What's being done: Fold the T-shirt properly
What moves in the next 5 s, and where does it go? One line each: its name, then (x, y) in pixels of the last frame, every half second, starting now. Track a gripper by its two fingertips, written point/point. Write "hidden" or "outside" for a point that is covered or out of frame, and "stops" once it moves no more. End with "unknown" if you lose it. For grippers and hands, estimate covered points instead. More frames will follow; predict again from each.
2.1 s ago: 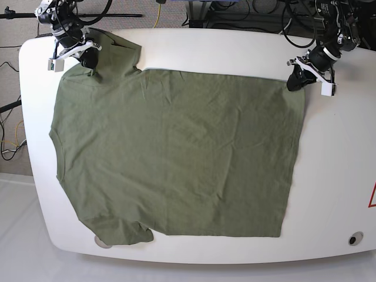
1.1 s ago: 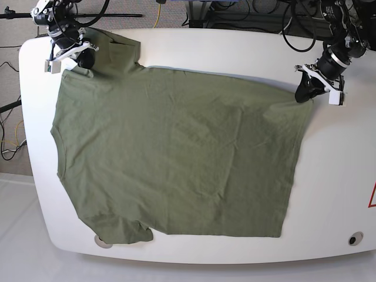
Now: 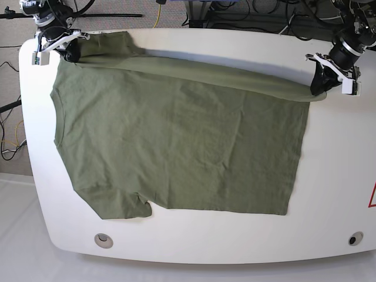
olive green T-shirt: (175, 127) (176, 136) (177, 143) (178, 143) (178, 146) (178, 148) (178, 148) (179, 148) (179, 149) (178, 149) (175, 148)
robot's left gripper: (317, 98)/(317, 98) (325, 111)/(325, 110) (320, 118)/(320, 118) (318, 121)/(318, 120) (323, 130)/(322, 130) (321, 133)/(320, 133) (321, 137)/(320, 137) (323, 139)/(322, 139) (320, 144)/(319, 144) (318, 143)/(313, 143) (324, 142)/(310, 142)
robot's right gripper: (74, 61)/(74, 61) (72, 73)/(71, 73) (72, 90)/(71, 90) (78, 101)/(77, 101) (83, 109)/(82, 109) (83, 117)/(82, 117) (80, 120)/(79, 120) (81, 120)/(80, 120) (81, 122)/(81, 122) (83, 121)/(82, 121) (87, 120)/(72, 119)

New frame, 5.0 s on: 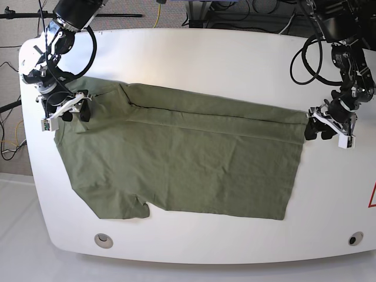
robot's left gripper: (324, 142)/(310, 142) (327, 145)/(314, 145) (332, 154)/(317, 151) (328, 138)/(313, 136) (326, 138)/(312, 136) (324, 136)/(309, 134) (323, 130)/(305, 127) (322, 128)/(306, 126) (321, 125)/(304, 123) (319, 122)/(303, 119) (318, 117)/(303, 116)
robot's right gripper: (87, 120)/(72, 119) (77, 125)/(61, 124) (65, 122)/(46, 123) (63, 112)/(45, 111) (74, 119)/(70, 119) (77, 112)/(65, 111) (79, 113)/(62, 112) (71, 105)/(55, 104) (73, 104)/(57, 102) (77, 101)/(62, 98) (73, 100)/(59, 97)

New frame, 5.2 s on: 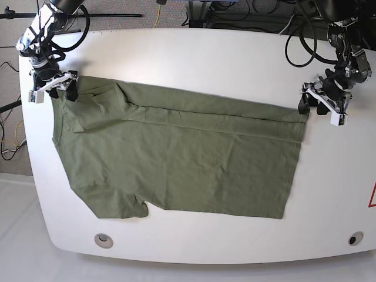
robot's left gripper: (319, 117)/(303, 116) (320, 119)/(305, 119) (317, 121)/(302, 120) (311, 128)/(302, 128) (310, 124)/(309, 124) (312, 119)/(311, 119) (322, 116)/(322, 116) (321, 116)/(316, 116) (317, 116)/(316, 116) (316, 117)/(314, 117) (315, 116)/(309, 115)
robot's right gripper: (73, 99)/(58, 96) (72, 100)/(58, 96) (72, 99)/(58, 96) (72, 99)/(58, 96) (72, 100)/(58, 97) (70, 95)/(55, 93) (60, 94)/(43, 92) (61, 90)/(46, 86) (64, 87)/(51, 83) (62, 92)/(47, 87) (69, 98)/(56, 92)

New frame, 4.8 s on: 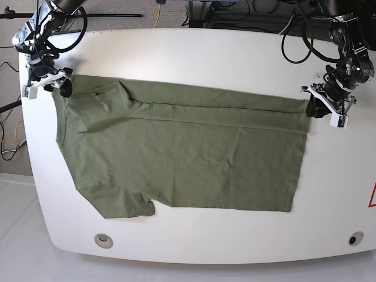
olive green T-shirt: (178, 144) (178, 144) (178, 144) (179, 144) (180, 143) (182, 139) (182, 139) (182, 131) (183, 125) stops
robot's left gripper: (316, 120)/(311, 120) (315, 114)/(309, 113) (313, 113)/(312, 113) (316, 111)/(309, 111) (311, 108)/(311, 108) (309, 98)/(308, 98) (314, 106)/(304, 105) (316, 96)/(315, 96) (316, 84)/(315, 84) (311, 89)/(310, 89) (314, 85)/(312, 85)
robot's right gripper: (68, 97)/(54, 92) (68, 98)/(56, 92) (64, 94)/(61, 93) (63, 95)/(62, 95) (64, 95)/(63, 95) (64, 93)/(63, 93) (64, 94)/(63, 93) (64, 87)/(63, 87) (66, 76)/(64, 75) (67, 75)/(66, 75) (70, 76)/(64, 74)

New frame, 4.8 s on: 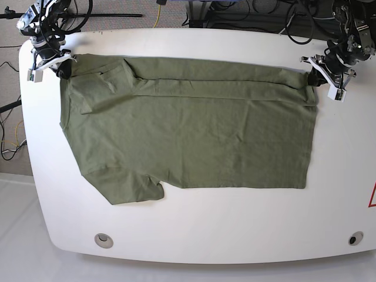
robot's left gripper: (312, 88)/(312, 87) (321, 87)/(311, 84) (325, 85)/(318, 84) (328, 78)/(327, 78) (332, 85)/(321, 82) (332, 84)/(319, 81) (325, 80)/(317, 78) (323, 85)/(312, 81) (322, 85)/(311, 81) (314, 86)/(303, 81) (317, 86)/(306, 81)
robot's right gripper: (68, 75)/(67, 75) (73, 78)/(61, 74) (65, 75)/(64, 74) (71, 73)/(65, 71) (72, 73)/(62, 71) (72, 72)/(61, 70) (70, 73)/(60, 71) (72, 77)/(61, 75) (68, 79)/(57, 77) (72, 78)/(60, 76) (69, 84)/(57, 81)

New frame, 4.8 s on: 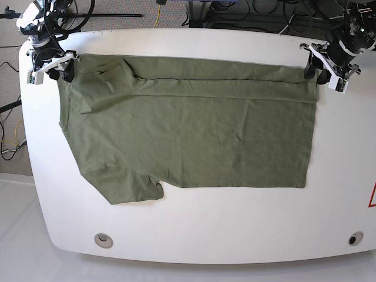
robot's right gripper: (70, 81)/(59, 79) (67, 89)/(56, 86) (74, 87)/(63, 84) (73, 89)/(62, 87) (74, 89)/(63, 86) (76, 92)/(64, 90) (77, 92)/(66, 90) (81, 92)/(69, 90) stops

